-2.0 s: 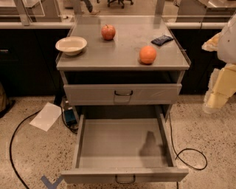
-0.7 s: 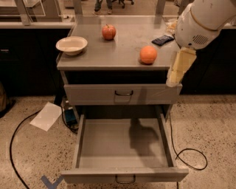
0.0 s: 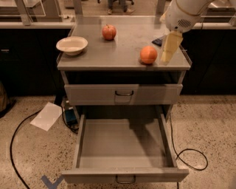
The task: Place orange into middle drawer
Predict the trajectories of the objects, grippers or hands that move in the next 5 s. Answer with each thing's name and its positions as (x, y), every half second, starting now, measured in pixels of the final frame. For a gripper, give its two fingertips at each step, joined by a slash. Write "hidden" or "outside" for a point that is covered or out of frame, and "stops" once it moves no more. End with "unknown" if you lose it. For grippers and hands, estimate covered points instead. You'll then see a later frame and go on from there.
robot gripper: (163, 63)/(161, 20) (161, 58)/(160, 18) (157, 58)/(157, 19) (153, 59)/(154, 21) (150, 62)/(152, 26) (149, 66)/(151, 32) (149, 68)/(150, 36) (148, 70)/(150, 38) (146, 71)/(148, 40) (146, 71)/(147, 41) (145, 70)/(145, 44)

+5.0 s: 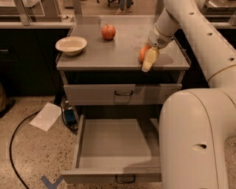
orange: (148, 55) (147, 56) (148, 55) (150, 53) (150, 56) (145, 68) (143, 70) (139, 84) (136, 94) (134, 104) (132, 112)
robot gripper: (145, 70)/(145, 44) (144, 67)/(143, 50) (144, 65)/(143, 50) (147, 64)/(146, 48) (146, 68)/(145, 50) (141, 79)/(140, 60) (139, 82)/(138, 63) (134, 94)/(134, 76) (132, 104)/(131, 87) (130, 113)/(129, 97) (128, 121)/(127, 106)

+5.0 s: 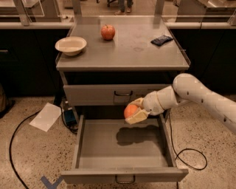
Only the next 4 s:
orange: (132, 112) (126, 129) (121, 139) (118, 140) (113, 143) stops
robot gripper: (128, 121)/(127, 106) (122, 137)/(122, 123) (117, 147)/(117, 134) (114, 148)/(115, 135) (109, 152)/(110, 139) stops

